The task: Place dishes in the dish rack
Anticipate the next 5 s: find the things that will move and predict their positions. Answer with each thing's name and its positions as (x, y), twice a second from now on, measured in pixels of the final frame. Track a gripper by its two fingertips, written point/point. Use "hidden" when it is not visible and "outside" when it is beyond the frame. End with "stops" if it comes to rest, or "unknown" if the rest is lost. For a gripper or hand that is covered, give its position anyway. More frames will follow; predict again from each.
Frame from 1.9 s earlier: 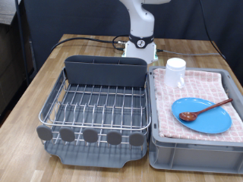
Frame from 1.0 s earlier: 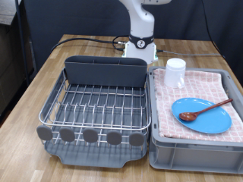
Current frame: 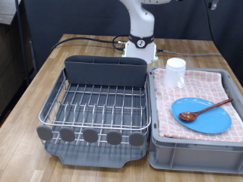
gripper: (181, 2)/(208, 9) (200, 13)/(228, 20) (196, 31)/(224, 40) (198, 42)/(226, 52) (209, 61)/(233, 73) (214, 77)/(238, 90) (214, 87)/(238, 100) (211, 94)/(233, 107) (203, 98)/(225, 112) (198, 101)/(221, 114) (204, 108)/(211, 111)

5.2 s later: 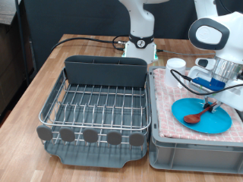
brown wooden spoon: (207, 109) (210, 100) (211, 82) (208, 68) (193, 63) (176, 50) (167, 46) (150, 36) (137, 35) (134, 37) (132, 40)
gripper: (206, 109)/(209, 111) (210, 102)/(212, 103) (213, 83)/(216, 85) (208, 68)/(211, 70) (195, 63)/(197, 64) (181, 51)/(182, 53) (169, 48)/(170, 49) (152, 38)/(152, 39) (139, 36)/(139, 37) (129, 37)/(129, 38) (133, 40)/(134, 41)

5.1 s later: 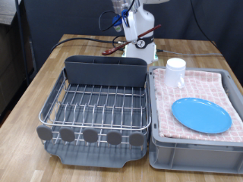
brown wooden spoon: (131, 41) (132, 49) (126, 55) (122, 59) (120, 63) (120, 63) (120, 63) (120, 63) (118, 64) (116, 66) (116, 66)
gripper: (135, 41)/(135, 43) (136, 49)/(136, 50) (130, 56)/(130, 57) (124, 56)/(123, 61) (124, 48)/(122, 57) (134, 33)/(137, 41) (155, 27)/(170, 34) (160, 30)/(180, 36) (176, 36)/(200, 44) (181, 56)/(206, 61) (174, 73)/(198, 75)

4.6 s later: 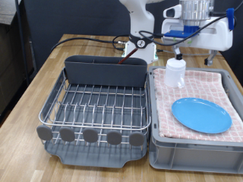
blue oval plate: (202, 116) (202, 116) (202, 116) (202, 116) (202, 116) (202, 116) (202, 116) (205, 117) (211, 119) (211, 119) (209, 116)
gripper: (180, 61)/(205, 65) (173, 75)/(197, 77) (172, 80)/(196, 79) (174, 87)/(199, 87) (174, 93)/(197, 94) (173, 98)/(196, 100) (175, 103)/(199, 104) (179, 105)/(198, 105) (186, 105)/(189, 106) (186, 106)/(187, 106) (184, 100)/(186, 100)

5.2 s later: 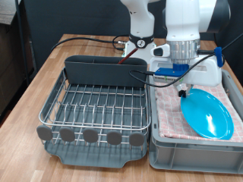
blue oval plate: (207, 115) (196, 102) (182, 86) (153, 66) (121, 50) (107, 47) (93, 48) (83, 58) (74, 69) (71, 78) (70, 86)
gripper: (183, 96)/(184, 97) (177, 79)/(178, 79) (167, 60)/(168, 60) (145, 39)/(146, 40) (110, 22)/(110, 23) (101, 19)/(102, 19) (86, 16)/(87, 17) (73, 27)/(73, 28) (71, 46)/(71, 46) (67, 55)/(68, 55) (67, 63)/(67, 64)

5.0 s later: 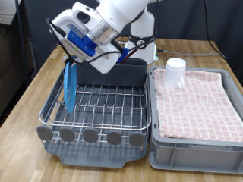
blue oval plate: (70, 86) (71, 90) (63, 95) stops
gripper: (67, 63)/(67, 64) (68, 68)/(69, 69) (66, 67)/(73, 72) (65, 57)/(89, 71) (74, 35)/(102, 49) (103, 19)/(132, 31) (121, 15)/(150, 26) (146, 21)/(174, 27) (172, 26)/(199, 29) (174, 35)/(198, 34) (178, 43)/(202, 41)

